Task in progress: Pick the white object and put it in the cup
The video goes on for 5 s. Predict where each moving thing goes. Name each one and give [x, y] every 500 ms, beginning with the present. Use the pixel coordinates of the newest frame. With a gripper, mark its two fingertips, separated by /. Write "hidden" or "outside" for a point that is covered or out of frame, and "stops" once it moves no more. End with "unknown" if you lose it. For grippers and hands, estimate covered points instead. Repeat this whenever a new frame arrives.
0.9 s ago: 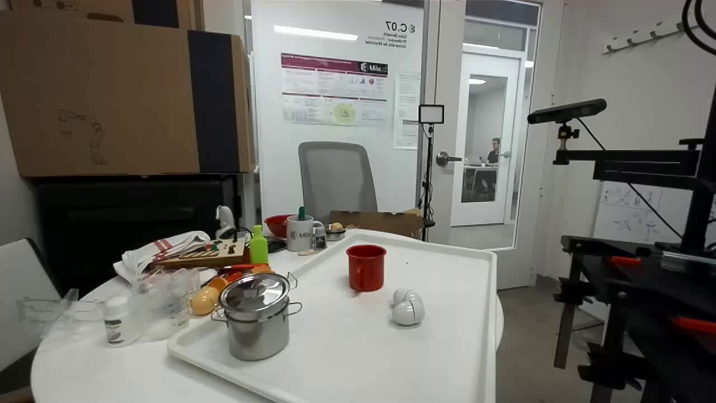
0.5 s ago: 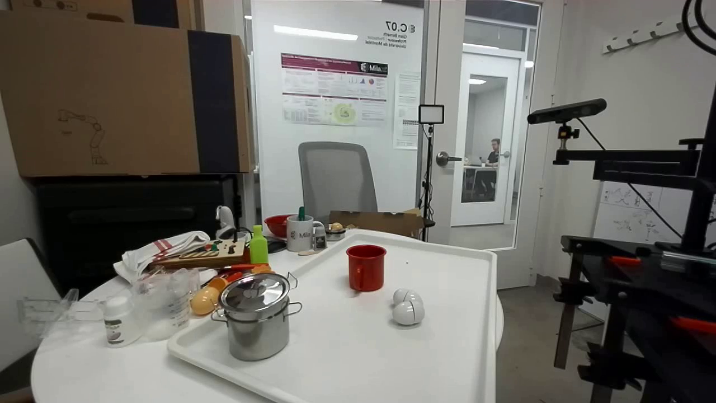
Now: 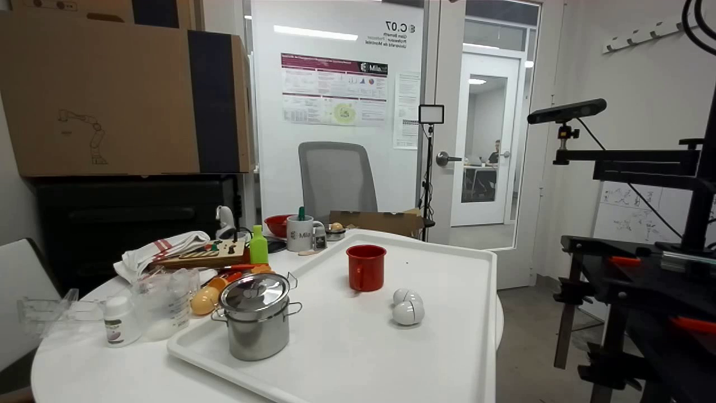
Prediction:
gripper: outside [406, 73]/[375, 55] [407, 103]/[378, 95] [403, 128]/[375, 127] [413, 188]/[386, 197] [408, 184]/[380, 192] [391, 225]/[361, 239] [401, 275]/[367, 296] [400, 278]/[359, 292] [405, 278]/[364, 288] [424, 293]/[383, 302]

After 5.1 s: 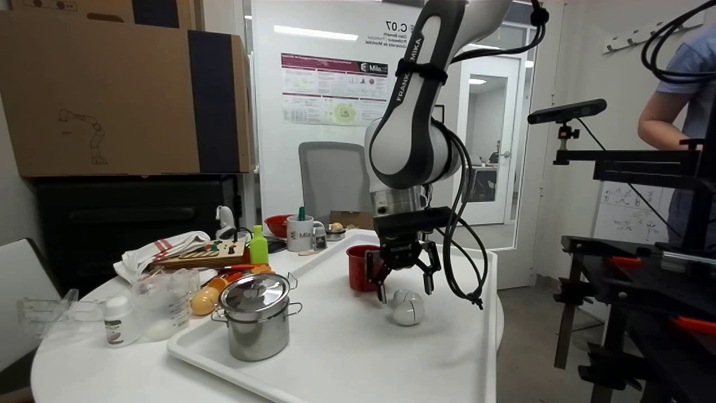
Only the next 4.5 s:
white egg: [407, 301] [407, 301] [408, 300] [408, 299] [405, 287] [387, 247] [378, 230] [367, 227] hidden hidden
gripper: [426, 294]/[385, 303] [429, 297]/[387, 306] [429, 297]/[389, 306] [421, 302]/[398, 308] [411, 288]/[392, 292] [393, 245]/[374, 248] [384, 231]/[367, 235] [375, 227]/[358, 232] [372, 226]/[347, 233] [377, 225]/[344, 235]

